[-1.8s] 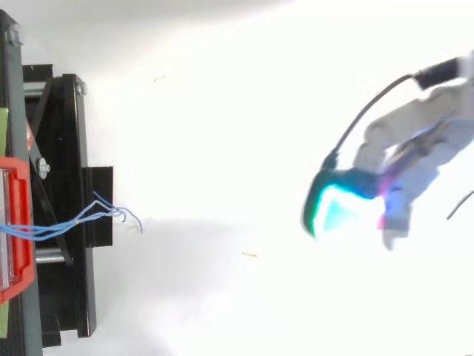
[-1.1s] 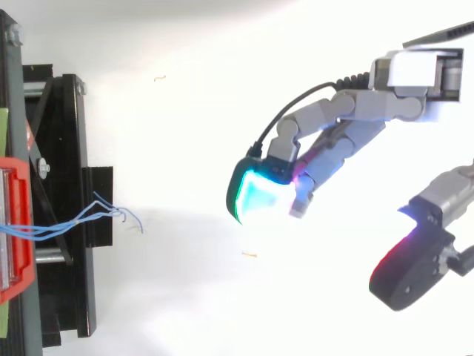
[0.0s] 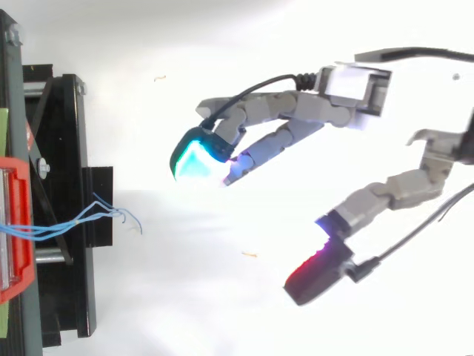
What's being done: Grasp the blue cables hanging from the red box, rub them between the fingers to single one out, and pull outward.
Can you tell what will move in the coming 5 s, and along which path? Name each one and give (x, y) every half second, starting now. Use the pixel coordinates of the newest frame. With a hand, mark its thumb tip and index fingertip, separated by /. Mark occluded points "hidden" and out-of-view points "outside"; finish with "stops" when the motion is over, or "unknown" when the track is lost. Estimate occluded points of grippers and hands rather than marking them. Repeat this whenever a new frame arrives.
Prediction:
blue cable bundle: (71, 224) (71, 224) (65, 235) (64, 236) (67, 231) (64, 234) (58, 250) (70, 269) (87, 276) (99, 282) (108, 291)
five-fingered robot hand: (278, 282)/(184, 188) (210, 268)/(139, 195) (126, 306)/(78, 243) (112, 299)/(67, 237) (106, 260)/(62, 201) (98, 272)/(58, 219) (91, 301)/(56, 265) (104, 303)/(88, 295) (129, 304)/(118, 303) (149, 316)/(142, 311) (170, 348)/(158, 325)

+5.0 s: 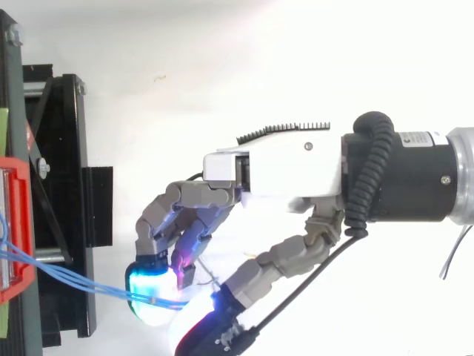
blue cable bundle: (108, 291) (108, 291) (100, 291) (89, 304) (89, 312) (59, 251) (59, 258) (59, 256) (58, 262) (56, 271) (61, 285)
five-fingered robot hand: (170, 348)/(158, 325) (157, 342)/(163, 331) (139, 332)/(141, 317) (119, 336)/(111, 315) (136, 344)/(119, 321) (133, 355)/(113, 330) (139, 286)/(116, 257) (135, 244)/(105, 199) (114, 286)/(78, 230) (88, 349)/(46, 283) (95, 341)/(61, 302)

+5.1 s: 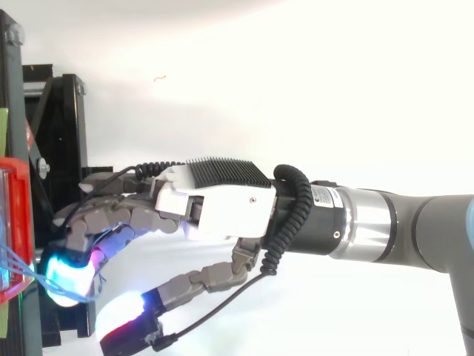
blue cable bundle: (62, 288) (74, 311) (78, 322) (83, 332) (86, 340) (87, 340) (77, 344) (68, 345) stops
five-fingered robot hand: (96, 339)/(64, 306) (93, 343)/(73, 333) (104, 347)/(91, 341) (114, 352)/(110, 349) (124, 355)/(125, 355) (131, 355)/(127, 355) (125, 355)/(122, 355) (119, 355)/(115, 355) (115, 355)/(110, 355) (114, 355)/(108, 355) (129, 355)/(111, 355)

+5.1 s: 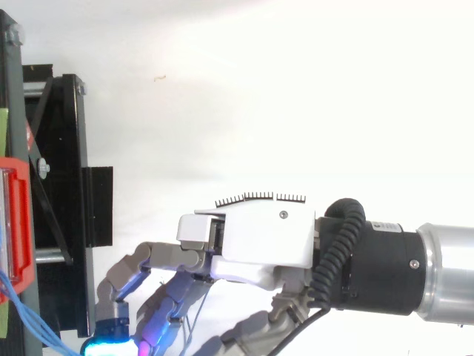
five-fingered robot hand: (133, 355)/(111, 355) (116, 355)/(111, 355) (113, 355)/(115, 355) (115, 355)/(112, 355) (119, 355)/(110, 355) (123, 355)/(114, 355) (127, 355)/(111, 355) (124, 355)/(109, 355) (121, 355)/(109, 355) stops

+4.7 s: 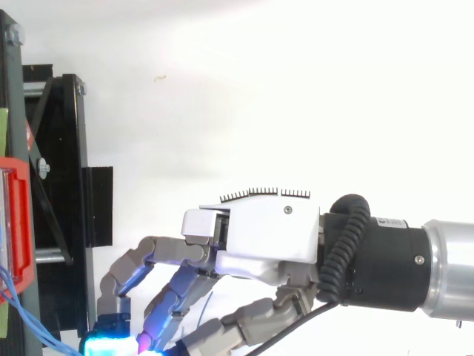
blue cable bundle: (74, 346) (77, 345) (81, 344) (79, 345) (76, 345) (80, 342) (101, 332) (106, 325) (110, 325) (111, 323) (111, 321)
five-fingered robot hand: (117, 355)/(110, 355) (121, 355)/(116, 355) (125, 355)/(121, 355) (126, 355)/(117, 355) (125, 355)/(112, 355) (118, 355)/(114, 355) (131, 355)/(131, 355) (138, 354)/(136, 353) (149, 355)/(138, 353) stops

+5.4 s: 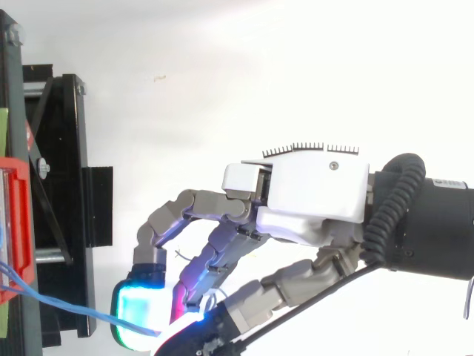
blue cable bundle: (111, 320) (111, 323) (111, 320) (111, 320) (108, 326) (104, 327) (106, 327) stops
five-fingered robot hand: (150, 355)/(139, 351) (147, 355)/(136, 350) (143, 355)/(139, 351) (145, 355)/(139, 352) (154, 355)/(130, 352) (136, 347)/(128, 350) (141, 350)/(131, 350) (147, 355)/(129, 352) (158, 355)/(125, 353) (152, 355)/(131, 354) (161, 355)/(132, 354)

